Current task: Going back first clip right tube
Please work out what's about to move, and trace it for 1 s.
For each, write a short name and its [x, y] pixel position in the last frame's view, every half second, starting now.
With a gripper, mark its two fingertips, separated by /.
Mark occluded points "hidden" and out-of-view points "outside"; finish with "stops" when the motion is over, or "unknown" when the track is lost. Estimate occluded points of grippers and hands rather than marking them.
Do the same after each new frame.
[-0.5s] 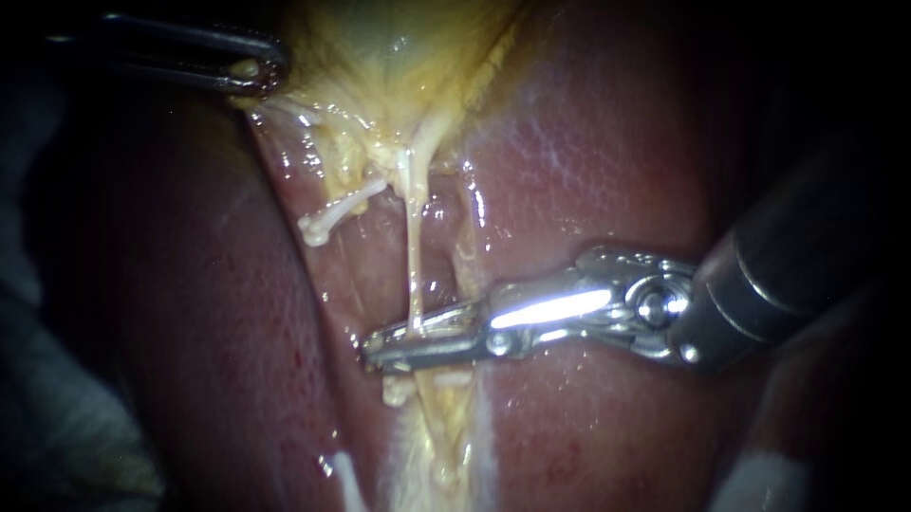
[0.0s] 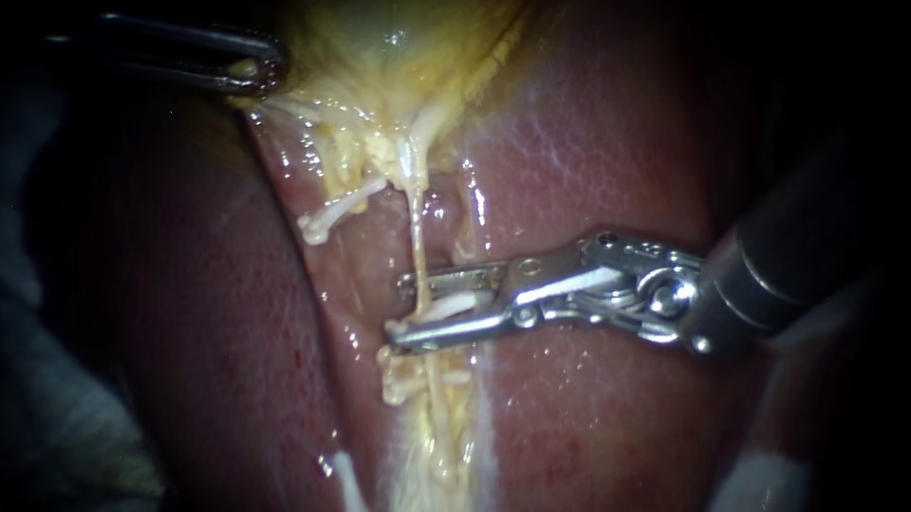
white surgical clip: [431, 314] [470, 311] [449, 316]
thin pale tissue tube: [423, 284] [452, 281] [439, 286]
right gripper: [397, 283]/[389, 341] [450, 269]/[443, 345] [463, 274]/[464, 356]

